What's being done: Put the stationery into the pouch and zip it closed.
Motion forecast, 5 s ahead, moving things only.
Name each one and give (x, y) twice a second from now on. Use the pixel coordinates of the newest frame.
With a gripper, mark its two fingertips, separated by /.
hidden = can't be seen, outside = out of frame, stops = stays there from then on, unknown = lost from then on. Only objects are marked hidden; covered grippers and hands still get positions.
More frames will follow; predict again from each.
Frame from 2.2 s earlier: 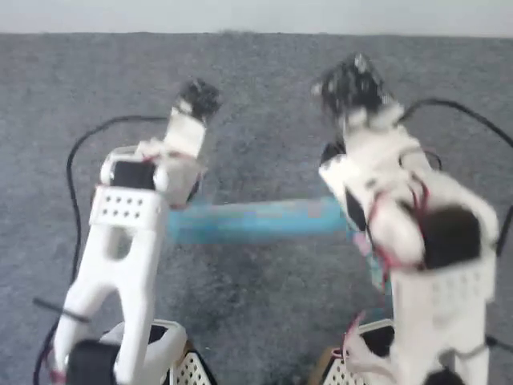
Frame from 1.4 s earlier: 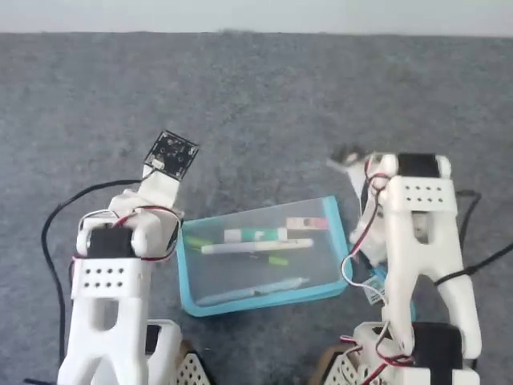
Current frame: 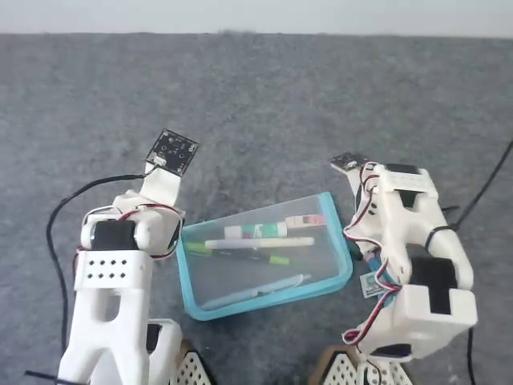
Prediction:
blue-trimmed mesh zipper pouch: (265, 257) (285, 228) (281, 199) (277, 171) (277, 178) (277, 184) (260, 176) (223, 152) (214, 149) (215, 151) (216, 153)
left gripper: (167, 238)/(176, 241) (147, 218)/(170, 221) (133, 163)/(170, 165) (120, 108)/(169, 109) (164, 150)/(206, 156) (207, 192)/(244, 203) (211, 187)/(226, 194) (178, 169)/(187, 174) (168, 166)/(177, 170) stops
right gripper: (352, 253)/(362, 248) (372, 192)/(381, 188) (337, 164)/(347, 159) (303, 136)/(313, 131) (299, 138)/(309, 132) (294, 140)/(305, 132) (288, 152)/(300, 143) (290, 228)/(318, 207) (302, 194)/(338, 178) (272, 176)/(309, 159) (231, 170)/(269, 150)

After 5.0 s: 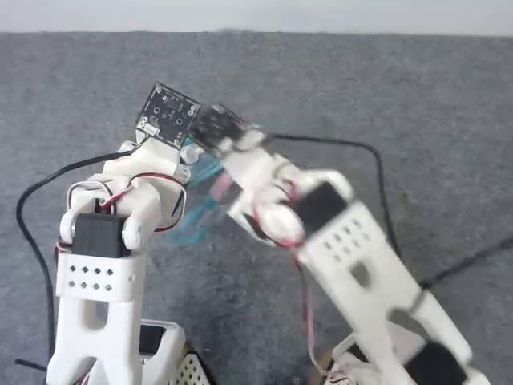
blue-trimmed mesh zipper pouch: (216, 153) (217, 177) (206, 194) (202, 197) (200, 198) (210, 178) (214, 161) (217, 144) (208, 151) (199, 157) (196, 161)
left gripper: (171, 167)/(180, 171) (173, 195)/(181, 200) (174, 217)/(182, 223) (176, 222)/(184, 228) (175, 222)/(183, 228) (137, 184)/(192, 174) (178, 184)/(228, 193) (218, 184)/(265, 213) (208, 174)/(234, 190) (187, 168)/(200, 177) (143, 164)/(155, 171)
right gripper: (231, 170)/(269, 150) (262, 190)/(304, 148) (256, 197)/(287, 142) (246, 210)/(261, 153) (237, 209)/(242, 202) (244, 195)/(252, 188) (248, 180)/(255, 174) (251, 166)/(259, 159) (244, 173)/(252, 166) (240, 178)/(248, 171) (240, 180)/(248, 173)

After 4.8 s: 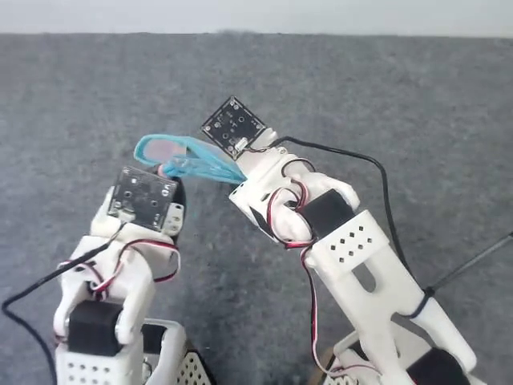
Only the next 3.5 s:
blue-trimmed mesh zipper pouch: (195, 160) (198, 162) (229, 159) (258, 172) (262, 176) stops
left gripper: (163, 167)/(176, 176) (113, 159)/(124, 164) (145, 194)/(156, 197) (164, 207)/(216, 205) (163, 205)/(214, 204) (152, 196)/(203, 202) (142, 213)/(190, 208) (133, 236)/(181, 229)
right gripper: (238, 179)/(246, 172) (242, 181)/(250, 174) (272, 179)/(280, 173) (320, 201)/(330, 197) (323, 203)/(341, 196) (339, 243)/(355, 237) (353, 253)/(368, 248) (354, 262)/(368, 257)

